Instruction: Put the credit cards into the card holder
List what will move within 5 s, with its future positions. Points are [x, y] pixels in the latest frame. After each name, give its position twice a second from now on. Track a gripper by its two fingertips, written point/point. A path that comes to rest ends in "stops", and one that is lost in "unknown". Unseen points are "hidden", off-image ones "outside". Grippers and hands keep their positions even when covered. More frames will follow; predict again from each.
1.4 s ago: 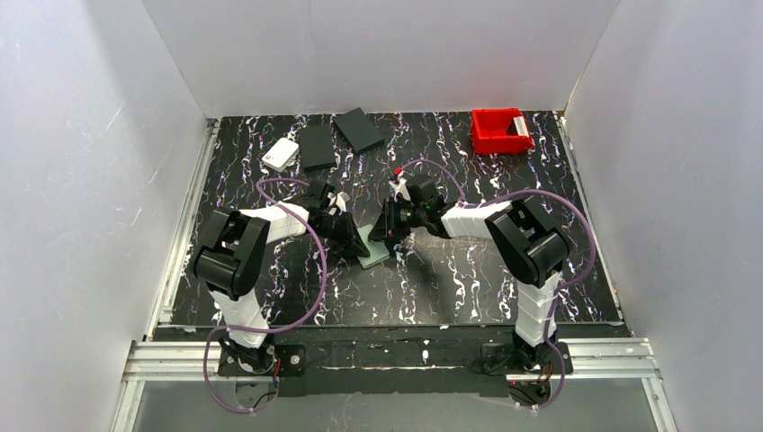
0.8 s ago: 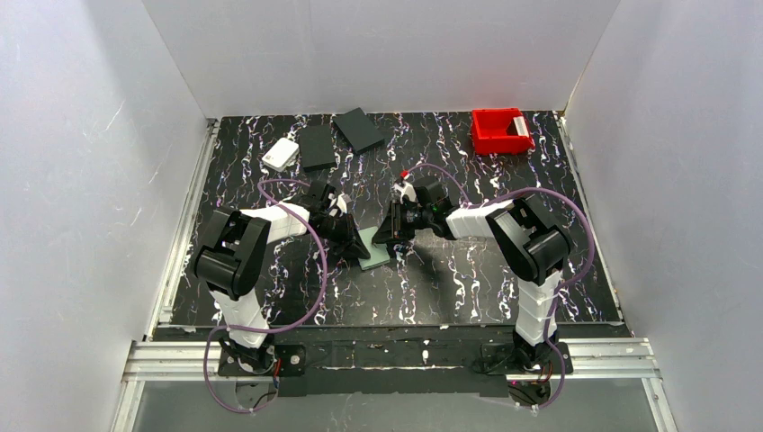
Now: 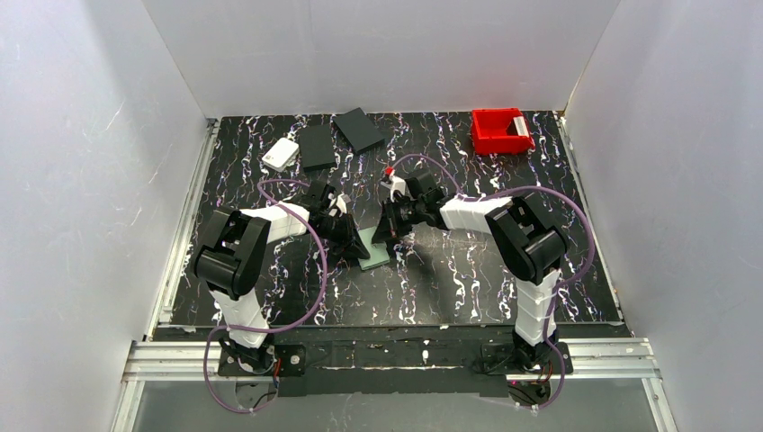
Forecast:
green card holder: [372, 247] [372, 247] [373, 249] [374, 250] [376, 253] [381, 259] [388, 263] [403, 257] [403, 257] [402, 254] [403, 248]
robot's left gripper: [368, 256]/[369, 255] [368, 257]/[369, 256] [368, 257]/[369, 256] [368, 258]/[369, 257] [367, 258]/[368, 257] [365, 257]/[366, 257] [363, 257]/[364, 257] [361, 257]/[363, 256] [355, 248]/[372, 240] [351, 255]/[369, 247] [352, 257]/[369, 249]
robot's right gripper: [373, 241]/[373, 241] [367, 246]/[367, 246] [374, 248]/[374, 248] [374, 247]/[374, 247] [373, 248]/[373, 248] [373, 248]/[373, 248] [368, 238]/[368, 238] [374, 239]/[394, 231] [415, 244]/[440, 247] [415, 257]/[429, 265] [416, 250]/[421, 253]

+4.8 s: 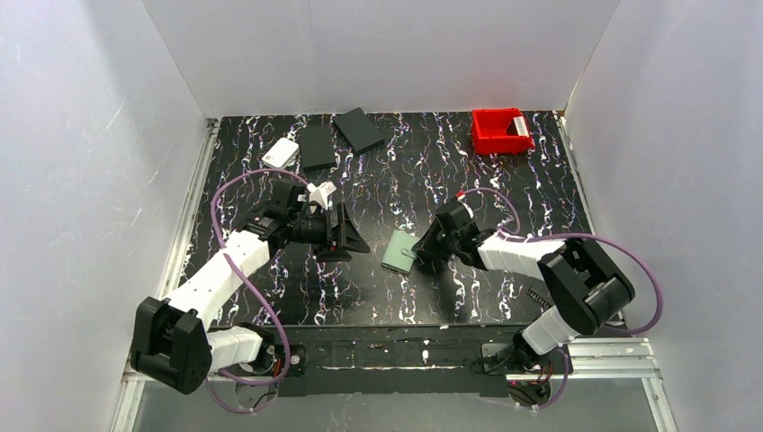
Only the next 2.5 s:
green card holder: [401, 251] [424, 240] [525, 221] [539, 226] stops
robot's left gripper: [352, 257]/[369, 249] [351, 259]/[368, 251] [350, 260]/[367, 252] [350, 259]/[367, 251] [330, 192]/[352, 195] [261, 165]/[293, 179]
robot's right gripper: [416, 248]/[418, 249] [434, 235]/[434, 235] [547, 232]/[547, 232] [556, 218]/[566, 239] [492, 156]/[526, 167] [532, 127]/[571, 138]

